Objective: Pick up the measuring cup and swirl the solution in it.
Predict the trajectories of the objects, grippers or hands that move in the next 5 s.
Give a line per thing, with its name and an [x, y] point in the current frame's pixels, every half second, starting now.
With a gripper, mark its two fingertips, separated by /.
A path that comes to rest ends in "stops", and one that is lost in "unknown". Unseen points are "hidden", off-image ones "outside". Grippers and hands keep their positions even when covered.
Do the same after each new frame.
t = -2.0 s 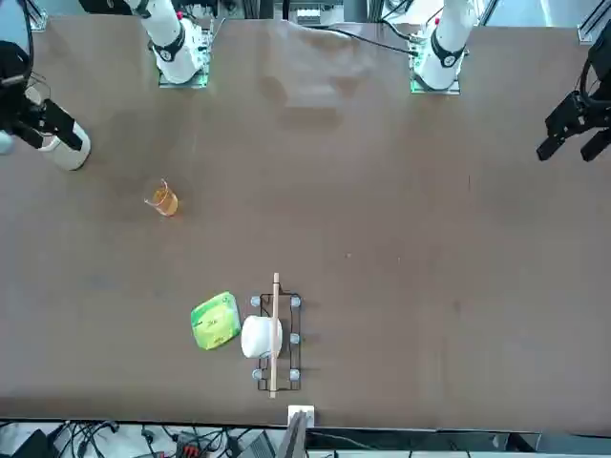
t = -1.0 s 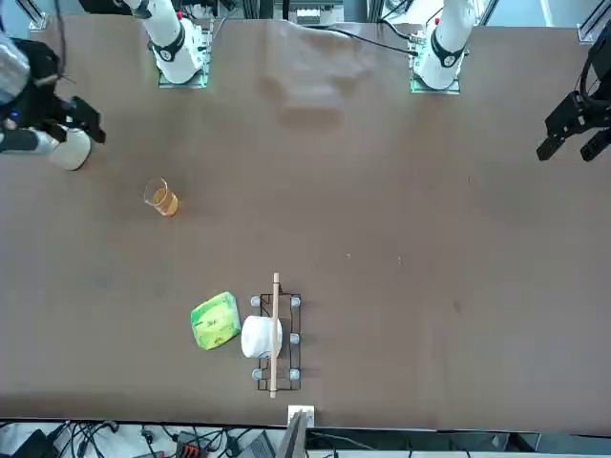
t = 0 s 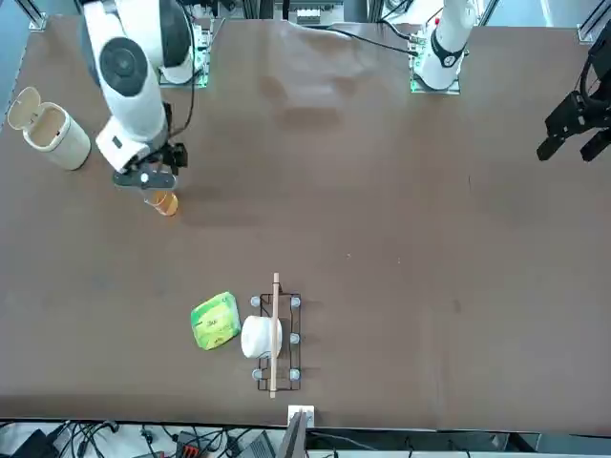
left gripper: [179, 173]/[153, 173] [180, 182]/[156, 182] [181, 191]/[160, 191] [182, 197]/[162, 196] [179, 198]/[164, 197] [176, 198]/[167, 197] [174, 198]/[169, 198] [174, 198]/[169, 198] [173, 198]/[168, 198] [171, 196]/[166, 195] [168, 193]/[164, 193]

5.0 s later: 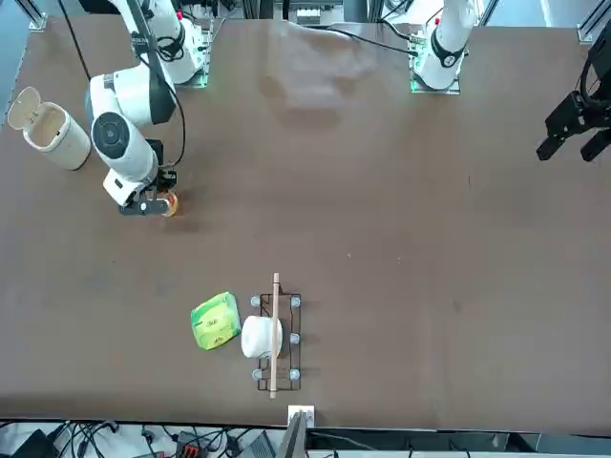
left gripper: [168, 193]/[164, 193] [164, 191]/[160, 192] [159, 192]/[157, 194] [158, 198]/[156, 199] [164, 195]/[161, 197] [164, 187]/[161, 189] [155, 190]/[152, 192] [155, 198]/[152, 199] [162, 198]/[159, 199] [165, 190]/[163, 192] [163, 191]/[160, 193]

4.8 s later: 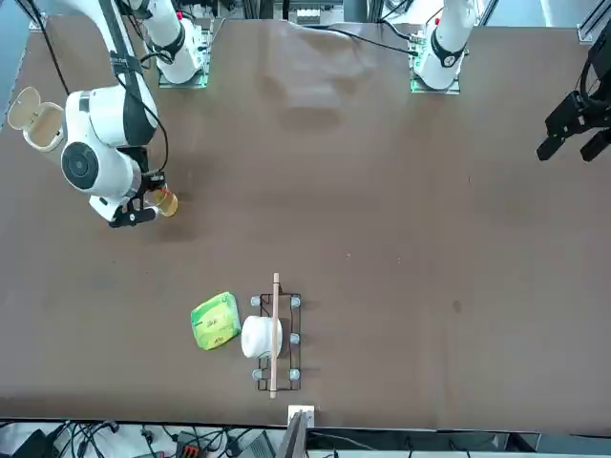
left gripper: [165, 187]/[162, 189] [161, 195]/[158, 197] [162, 199]/[159, 201] [167, 198]/[164, 200] [167, 194]/[164, 196] [162, 193]/[160, 195] [160, 195]/[157, 197] [163, 198]/[160, 200] [169, 197]/[166, 199] [169, 192]/[166, 193] [162, 191]/[159, 193]

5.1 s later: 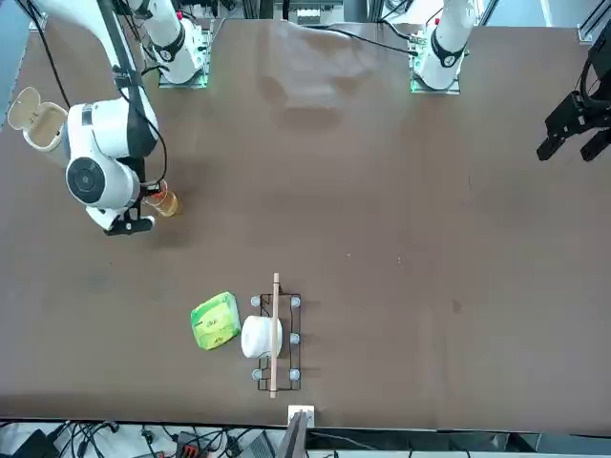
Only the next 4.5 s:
left gripper: [159, 192]/[157, 194] [165, 199]/[162, 201] [164, 198]/[162, 200] [164, 196]/[161, 198] [166, 195]/[163, 197] [174, 197]/[167, 198] [178, 197]/[162, 198] [171, 194]/[146, 196] [148, 189]/[116, 191] [118, 182]/[79, 184]

